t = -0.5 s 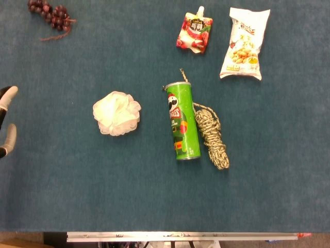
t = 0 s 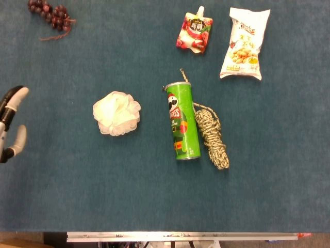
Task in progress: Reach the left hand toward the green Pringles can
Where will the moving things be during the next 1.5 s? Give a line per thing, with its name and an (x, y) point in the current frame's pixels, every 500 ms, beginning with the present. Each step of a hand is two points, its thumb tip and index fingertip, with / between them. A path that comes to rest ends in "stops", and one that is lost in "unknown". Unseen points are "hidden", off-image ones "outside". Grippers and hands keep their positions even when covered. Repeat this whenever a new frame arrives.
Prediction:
five-fingered robot hand: (22, 127)/(27, 89) (80, 145)/(93, 108) (127, 166)/(155, 137) (141, 174)/(172, 148)

